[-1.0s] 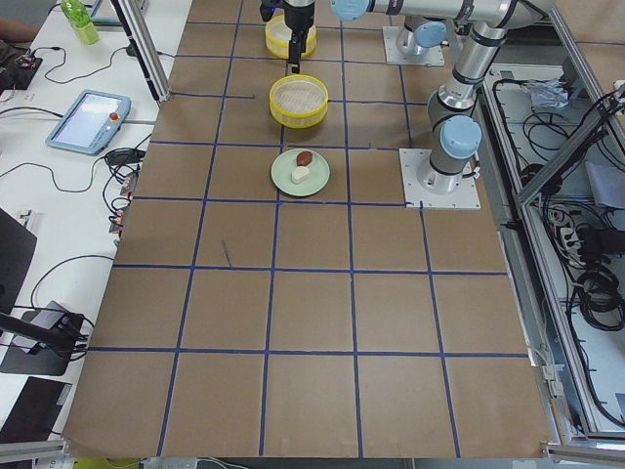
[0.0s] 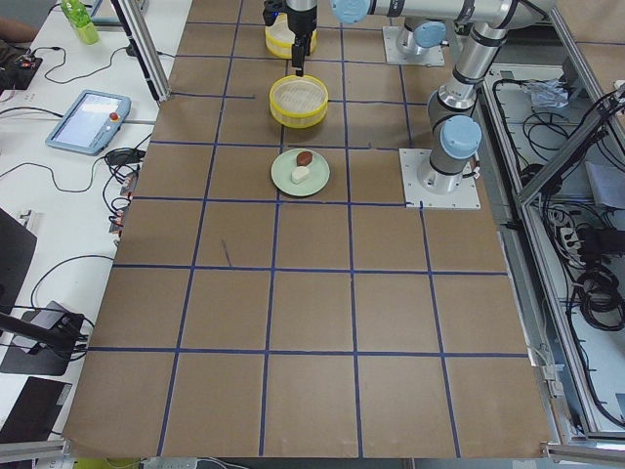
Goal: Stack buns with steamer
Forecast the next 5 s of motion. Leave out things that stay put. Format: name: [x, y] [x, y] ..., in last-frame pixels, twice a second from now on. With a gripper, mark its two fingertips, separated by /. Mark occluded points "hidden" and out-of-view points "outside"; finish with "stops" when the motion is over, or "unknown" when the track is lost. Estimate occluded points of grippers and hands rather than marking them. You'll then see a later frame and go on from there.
white bun: [300, 175] [300, 175] [300, 175] [300, 175] [299, 171] [298, 166] [297, 161] [293, 107] [295, 99] hidden hidden
yellow steamer basket: [291, 36] [291, 36] [291, 36] [291, 36] [292, 35] [293, 33] [294, 31] [299, 15] [297, 14] [295, 28] [294, 51]
left gripper: [300, 76]/[298, 69] [293, 123]/[290, 116] [285, 170]/[283, 164] [286, 183]/[283, 176] [287, 179]/[284, 172] [288, 170]/[285, 164] [288, 162]/[285, 156] [285, 110]/[283, 103] [291, 94]/[291, 88] [295, 105]/[297, 99] [298, 133]/[300, 127]

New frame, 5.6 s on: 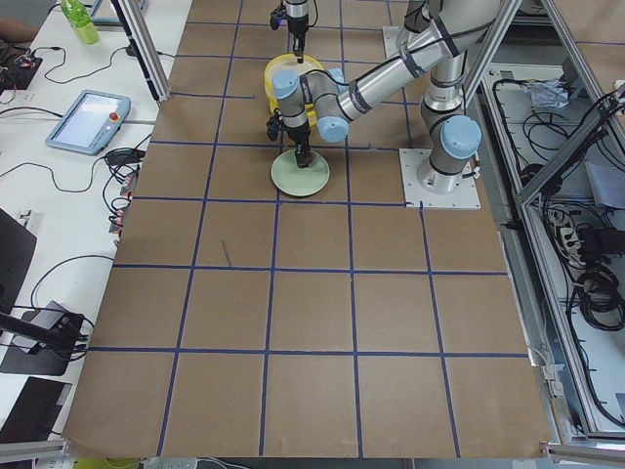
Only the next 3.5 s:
brown bun: [304, 158] [299, 148] [293, 138] [292, 122] [293, 99] [294, 86] stops
left gripper: [302, 167]/[305, 160] [299, 156]/[300, 149] [295, 144]/[295, 137] [293, 126]/[293, 119] [293, 103]/[292, 97] [293, 89]/[293, 82] [297, 88]/[297, 81] [301, 88]/[300, 80]

